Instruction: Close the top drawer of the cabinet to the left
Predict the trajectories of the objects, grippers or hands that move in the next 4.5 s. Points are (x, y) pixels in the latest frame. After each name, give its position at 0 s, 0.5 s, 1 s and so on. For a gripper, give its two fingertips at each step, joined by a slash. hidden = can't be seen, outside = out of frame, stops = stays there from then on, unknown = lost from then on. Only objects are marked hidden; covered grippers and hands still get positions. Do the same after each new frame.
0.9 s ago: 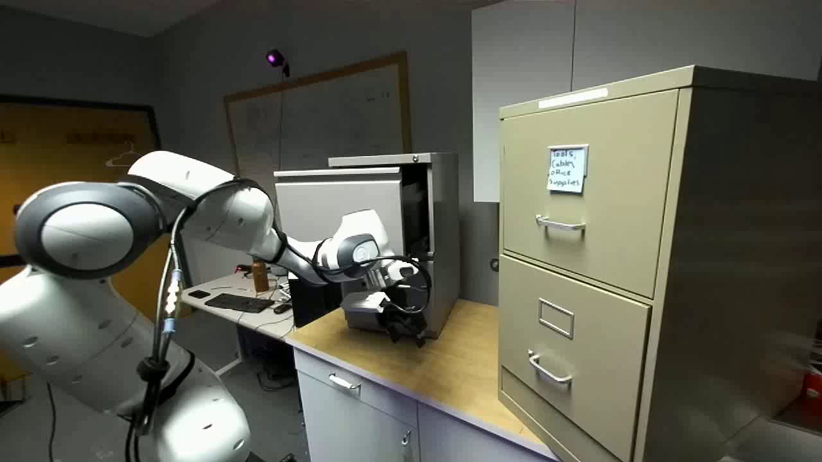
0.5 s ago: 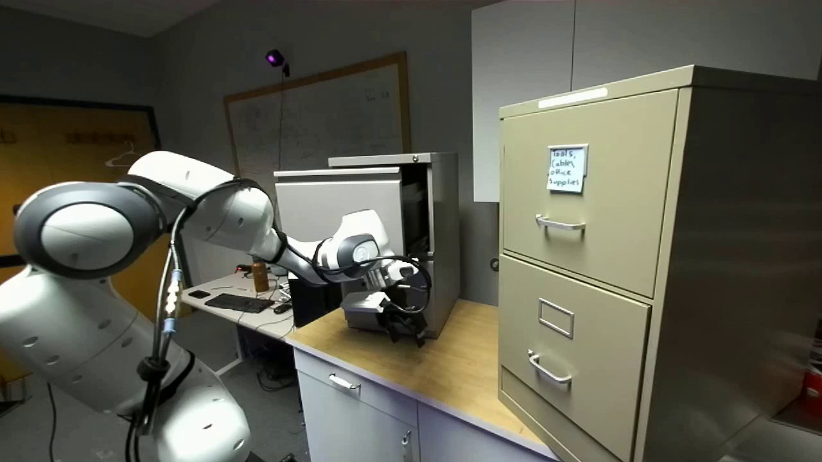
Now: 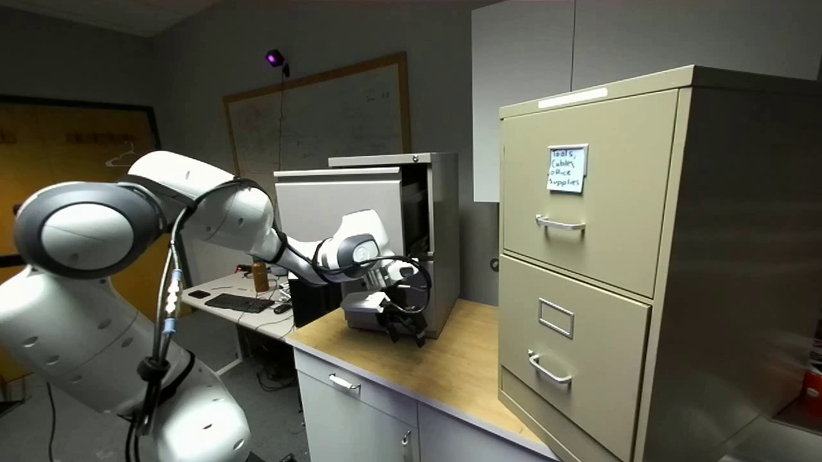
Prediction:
gray metal cabinet drawer: (348, 223) (348, 223) (348, 223) (348, 223) (348, 223) (350, 223) (359, 219) (371, 214) (380, 211) (383, 209)
gripper: (422, 344)/(398, 340) (425, 334)/(401, 330) (427, 295)/(405, 293) (399, 267)/(390, 266) (372, 234)/(370, 234) (358, 222)/(357, 222) (361, 215)/(359, 214) (367, 214)/(366, 214) (370, 214)/(369, 214) unknown

